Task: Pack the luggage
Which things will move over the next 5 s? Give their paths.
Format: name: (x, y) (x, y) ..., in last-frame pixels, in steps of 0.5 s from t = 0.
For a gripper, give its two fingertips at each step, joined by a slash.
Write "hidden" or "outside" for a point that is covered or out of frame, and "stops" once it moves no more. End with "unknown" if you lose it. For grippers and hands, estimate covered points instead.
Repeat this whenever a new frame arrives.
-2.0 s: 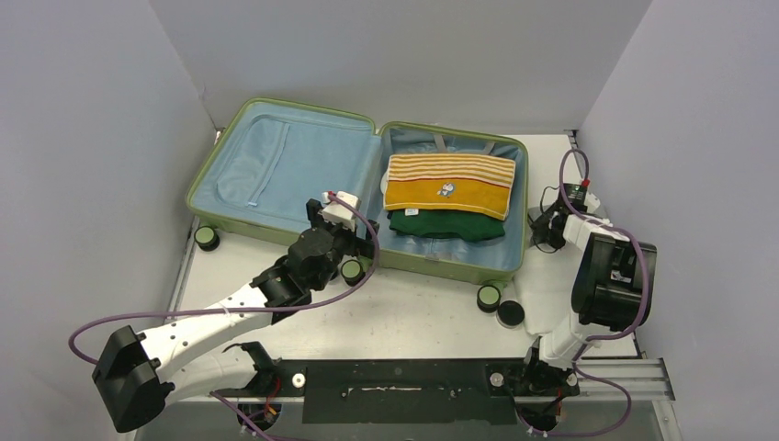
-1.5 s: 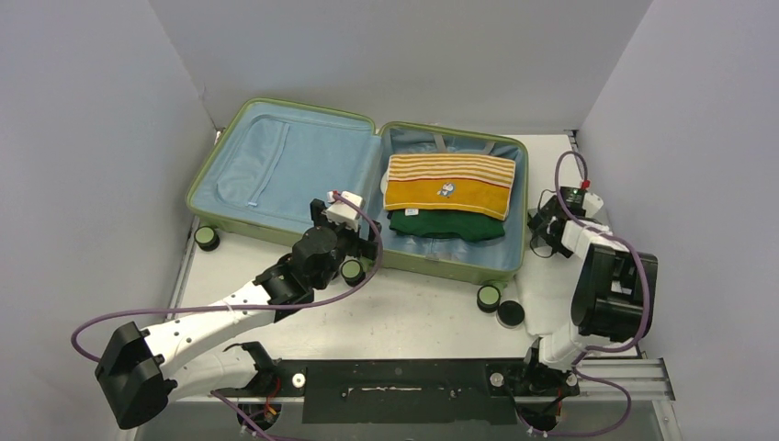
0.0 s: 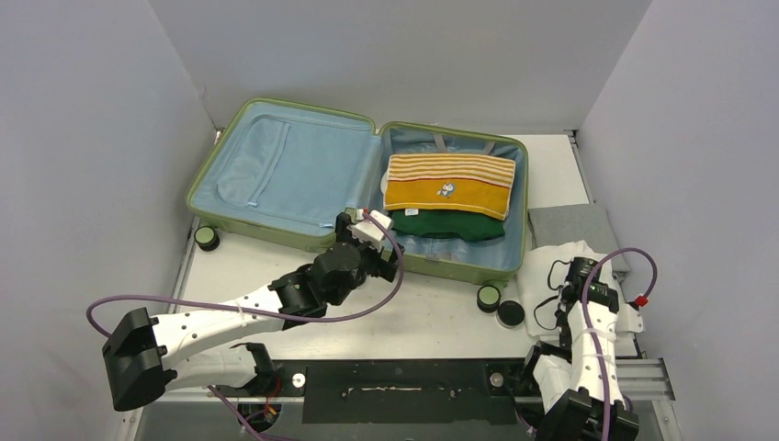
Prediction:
white folded cloth: (572, 290) (572, 290) (572, 290) (572, 290) (586, 275) (596, 253) (572, 226) (520, 220) (468, 214) (438, 212) (453, 220)
robot's left gripper: (367, 228)/(401, 247) (365, 228)/(399, 248) (364, 228)/(398, 247) (363, 228)/(397, 247) (363, 228)/(397, 247) (362, 227)/(396, 246) (351, 221)/(388, 236) (330, 214)/(370, 224) (307, 209)/(348, 212) (308, 208)/(349, 211) (316, 211)/(355, 216)
robot's right gripper: (566, 305)/(567, 342) (562, 307)/(564, 342) (566, 309)/(567, 330) (565, 309)/(566, 314) (593, 270)/(594, 275) (611, 236)/(613, 241) (589, 174)/(592, 178) (461, 135)/(464, 136) (423, 152)/(426, 153) (444, 194)/(446, 195) (469, 220)/(472, 222)

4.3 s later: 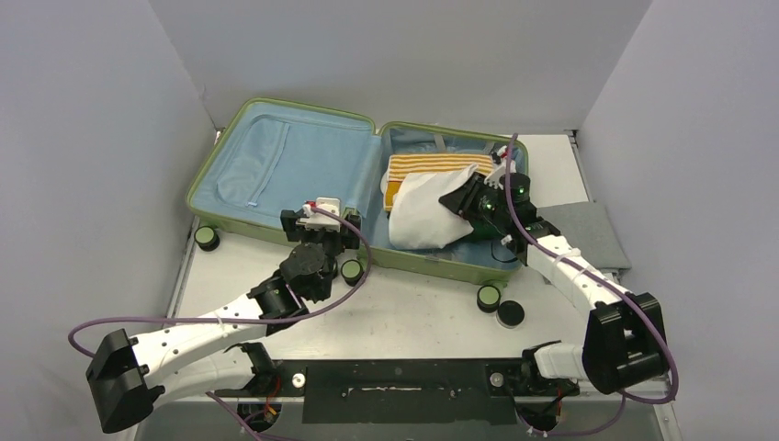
white folded cloth: (432, 210) (449, 218) (454, 221) (455, 223) (453, 216) (445, 207) (430, 194) (427, 206) (438, 216) (448, 222) (448, 223)
robot's left gripper: (307, 208)/(348, 211) (312, 210)/(352, 213) (321, 214)/(360, 220) (326, 216)/(364, 223) (327, 217)/(365, 225) (329, 218)/(366, 226) (323, 215)/(362, 221) (319, 212)/(359, 217) (321, 212)/(360, 218) (332, 214)/(369, 222) (412, 198)/(431, 206)
robot's right gripper: (440, 198)/(443, 199) (466, 204)/(469, 206) (471, 227)/(484, 236) (479, 218)/(499, 234) (477, 218)/(479, 220) (454, 184)/(455, 185) (438, 154)/(439, 154) (437, 184)/(439, 185) (469, 208)/(471, 210) (483, 189)/(507, 199) (476, 229)/(482, 231)

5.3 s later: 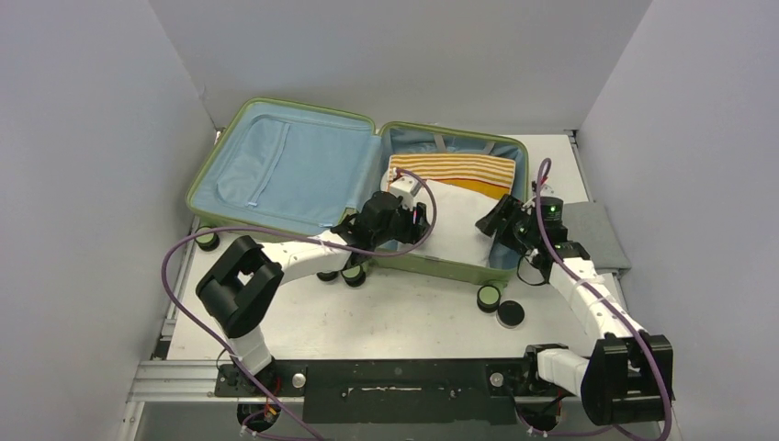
grey folded cloth: (578, 242) (578, 242) (578, 242) (578, 242) (578, 242) (578, 242) (578, 242) (575, 237) (572, 231) (563, 239) (557, 254)
robot's left gripper: (416, 221)/(430, 226) (416, 217)/(425, 220) (374, 188)/(395, 191) (347, 198)/(380, 201) (344, 196)/(378, 199) (354, 204)/(386, 207) (354, 206)/(386, 209) (353, 206)/(385, 209) (353, 206)/(385, 209) (354, 207)/(387, 209) (359, 210)/(391, 213)
robot's right gripper: (478, 223)/(496, 232) (482, 215)/(491, 222) (513, 171)/(537, 188) (569, 213)/(580, 246) (570, 250)/(574, 285) (588, 252)/(593, 287) (594, 253)/(600, 283) (593, 240)/(600, 262) (584, 247)/(585, 247) (567, 250)/(567, 252) (554, 263)/(566, 289)

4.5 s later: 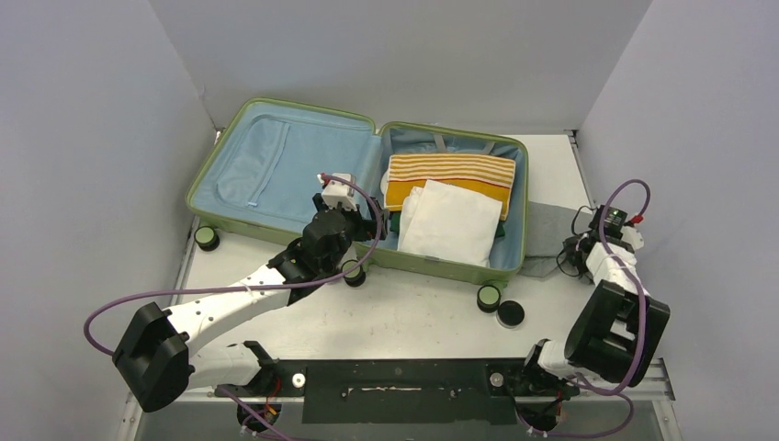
grey folded cloth: (562, 240) (556, 255) (559, 257) (564, 244) (564, 246) (564, 250) (566, 228) (554, 182) (490, 159) (450, 149) (438, 154)
robot's left gripper: (354, 207)/(387, 209) (359, 210)/(391, 213) (360, 211)/(392, 214) (359, 211)/(391, 215) (357, 211)/(390, 214) (357, 211)/(390, 214) (358, 211)/(391, 215) (354, 209)/(387, 212) (362, 179)/(381, 167) (390, 183)/(389, 165) (393, 177)/(390, 160)
robot's right gripper: (567, 250)/(567, 252) (553, 261)/(565, 289) (541, 261)/(545, 295) (551, 250)/(552, 270) (554, 262)/(554, 262) (571, 246)/(572, 247) (586, 212)/(587, 213) (580, 145)/(581, 146) (504, 115)/(505, 116) (463, 117)/(463, 118) (455, 127)/(455, 128)

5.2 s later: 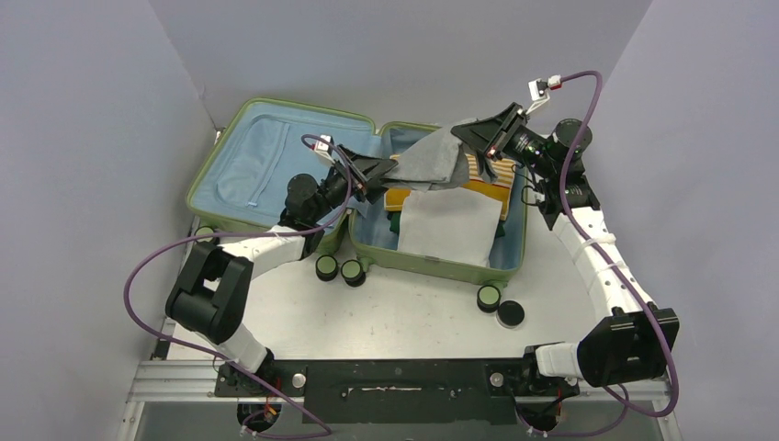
grey folded cloth: (436, 160) (432, 158) (430, 156) (436, 164) (442, 174) (447, 186) (450, 201) (451, 213) stops
robot's left gripper: (397, 177)/(396, 161) (397, 160)/(397, 160) (398, 120)/(398, 119) (403, 166)/(403, 166) (408, 140)/(408, 140) (409, 202)/(409, 202) (416, 202)/(416, 202) (410, 227)/(411, 227) (384, 226)/(404, 223) (415, 223)/(421, 223) (404, 227)/(407, 226)
robot's right gripper: (453, 129)/(454, 130) (452, 135)/(452, 135) (457, 122)/(458, 122) (465, 170)/(465, 170) (476, 126)/(477, 126) (474, 193)/(474, 194) (483, 183)/(483, 184) (481, 219)/(483, 220) (491, 200)/(508, 209) (470, 245)/(473, 246) (479, 217)/(490, 221)

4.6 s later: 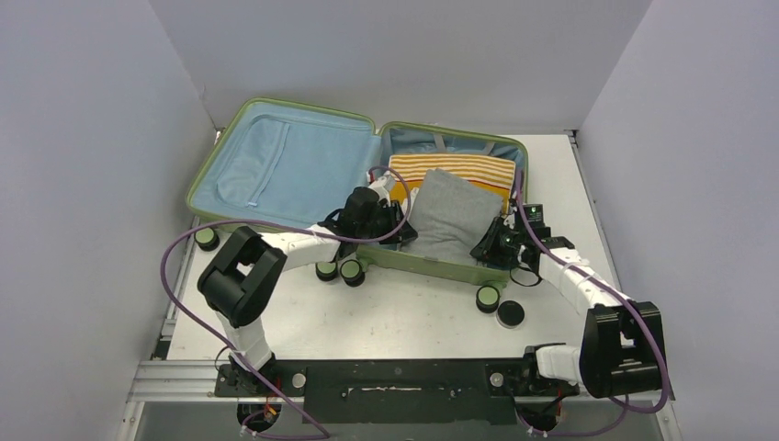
black round container: (511, 314) (511, 314) (511, 314) (511, 314) (511, 314) (511, 314) (511, 314) (511, 314) (511, 313) (517, 299) (479, 247)
robot's left gripper: (412, 234)/(417, 234) (404, 210)/(411, 209) (416, 206)/(425, 205) (398, 198)/(409, 197) (370, 207)/(385, 209) (358, 202)/(376, 205) stops
robot's right gripper: (471, 252)/(475, 254) (484, 193)/(494, 197) (480, 199)/(484, 202) (474, 182)/(486, 188) (469, 232)/(479, 237) (510, 231)/(535, 247) (502, 291)/(529, 317) (499, 292)/(523, 320) (501, 306)/(516, 322) (508, 286)/(524, 304) (500, 211)/(520, 223)

